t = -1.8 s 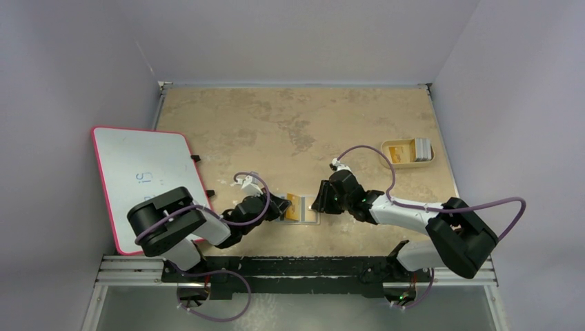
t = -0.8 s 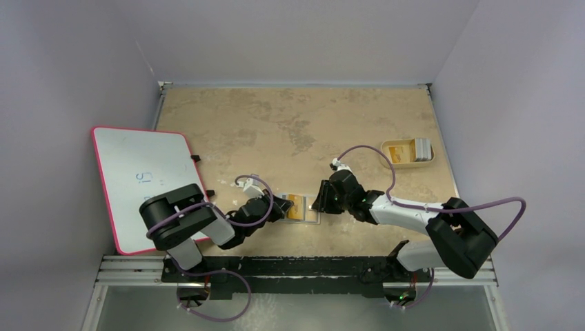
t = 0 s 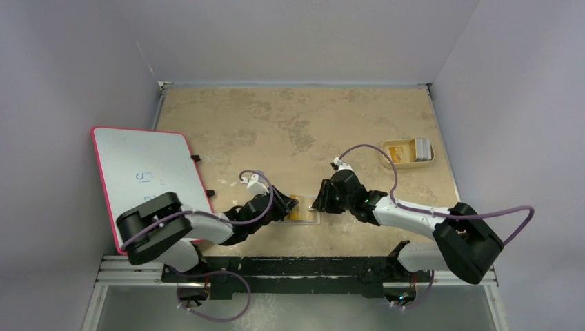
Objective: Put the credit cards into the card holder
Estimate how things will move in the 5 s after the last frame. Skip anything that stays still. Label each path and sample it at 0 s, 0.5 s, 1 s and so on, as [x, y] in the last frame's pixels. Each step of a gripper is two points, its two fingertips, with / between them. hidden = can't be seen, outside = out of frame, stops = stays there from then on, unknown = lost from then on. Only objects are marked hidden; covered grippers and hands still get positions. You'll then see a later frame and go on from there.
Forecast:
robot's left gripper: [292, 202]/[297, 200] [287, 204]/[290, 202] [292, 203]/[296, 201] [290, 203]/[296, 201] [294, 202]/[300, 200] [300, 202]/[306, 201] [287, 197]/[295, 194] [271, 203]/[282, 198] [275, 203]/[285, 198] stops

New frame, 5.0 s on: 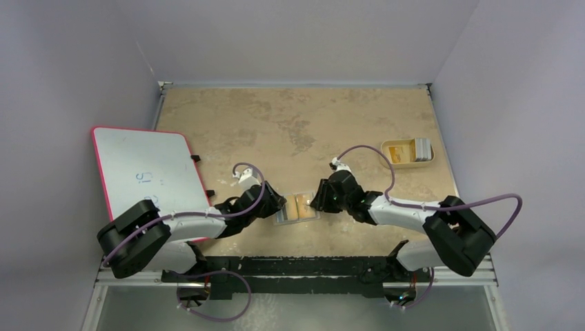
robot's left gripper: [277, 203]/[285, 199] [284, 199]/[290, 196] [292, 197]/[299, 194] [297, 198]/[305, 196] [286, 192]/[302, 190] [270, 198]/[288, 198] [267, 199]/[285, 199] [266, 199]/[285, 199] [266, 199]/[285, 199] [264, 198]/[282, 198] [263, 196]/[281, 196]
robot's right gripper: [311, 204]/[318, 205] [310, 204]/[317, 205] [316, 200]/[324, 201] [347, 155]/[357, 157] [391, 136]/[402, 138] [409, 143]/[420, 143] [417, 145]/[426, 145] stops

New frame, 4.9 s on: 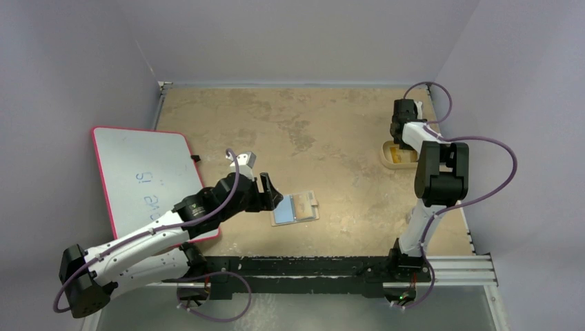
orange credit card: hidden hidden hidden [379, 138] [337, 165] [296, 193] [297, 199] [298, 205] [297, 205] [294, 207] [292, 208]
robot's left gripper: [263, 196]/[282, 196] [263, 196]/[282, 196] [263, 195]/[281, 196] [264, 199]/[280, 198] [260, 204]/[270, 201] [273, 208]/[275, 207] stops
robot's right gripper: [415, 148]/[426, 148] [418, 146]/[424, 146] [421, 142]/[421, 142] [397, 131]/[397, 131] [316, 162]/[316, 162] [297, 191]/[297, 191] [298, 197]/[298, 197] [301, 200]/[301, 200] [299, 200]/[299, 200] [295, 203]/[295, 203] [300, 198]/[304, 198]

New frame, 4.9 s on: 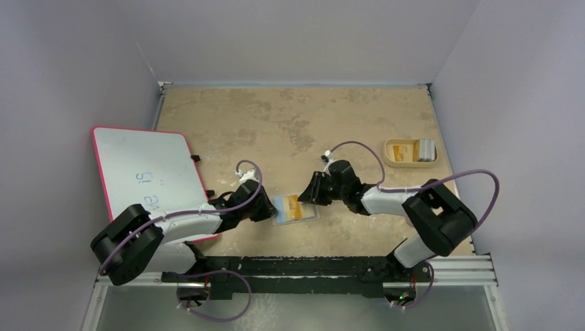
orange credit card: [292, 208] [290, 208] [288, 208] [284, 209] [283, 209] [282, 209] [282, 209] [280, 209] stops
robot's left gripper: [274, 211]/[276, 210] [266, 213]/[273, 210] [267, 211]/[275, 209] [269, 211]/[276, 209] [267, 211]/[272, 209] [269, 206]/[274, 204] [262, 190]/[267, 188] [260, 195]/[265, 193] [259, 203]/[265, 200] stops
robot's right gripper: [299, 199]/[302, 199] [295, 200]/[299, 200] [290, 203]/[293, 203] [284, 206]/[286, 206] [292, 202]/[298, 202] [302, 190]/[308, 186] [317, 206]/[320, 198] [315, 212]/[316, 204] [312, 208]/[313, 199] [312, 206]/[313, 197] [308, 193]/[308, 193]

